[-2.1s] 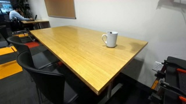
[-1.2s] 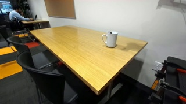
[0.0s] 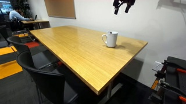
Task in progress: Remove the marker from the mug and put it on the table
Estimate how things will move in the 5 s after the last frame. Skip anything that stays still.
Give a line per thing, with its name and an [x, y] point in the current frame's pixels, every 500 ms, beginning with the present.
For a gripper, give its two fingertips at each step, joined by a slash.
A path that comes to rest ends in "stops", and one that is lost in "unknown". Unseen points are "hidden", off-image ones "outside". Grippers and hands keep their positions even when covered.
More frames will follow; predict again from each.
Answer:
gripper: [125, 12]/[116, 14] [125, 13]/[116, 15] [123, 19]/[114, 21] [120, 23]/[112, 24] [118, 25]/[110, 27] [115, 29]/[109, 30] [113, 31]/[109, 32] [113, 32]/[109, 33] [113, 33]/[109, 34] [112, 33]/[108, 34] [111, 34]/[109, 34]

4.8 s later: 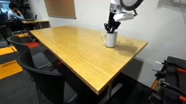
white marker with black cap: [112, 39] [112, 39] [112, 37] [113, 31] [117, 23] [123, 20] [129, 21] [131, 25] [130, 27] [130, 28] [130, 30]
gripper: [112, 34]/[108, 34] [111, 34]/[109, 34] [111, 32]/[109, 33] [113, 25]/[111, 25] [117, 17]/[115, 17] [124, 11]/[122, 11] [130, 15]/[128, 16] [132, 18]/[130, 18] [128, 22]/[126, 23] [128, 25]/[126, 25] [127, 26]/[126, 26]

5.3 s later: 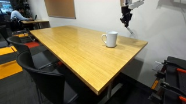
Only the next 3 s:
white marker with black cap: [130, 30] [129, 31] [129, 31] [125, 33] [119, 39] stops
gripper: [127, 26]/[126, 27] [126, 28]/[125, 28] [125, 27]/[125, 28] [123, 27]/[123, 29] [122, 25]/[123, 28] [125, 22]/[123, 25] [127, 20]/[122, 22]

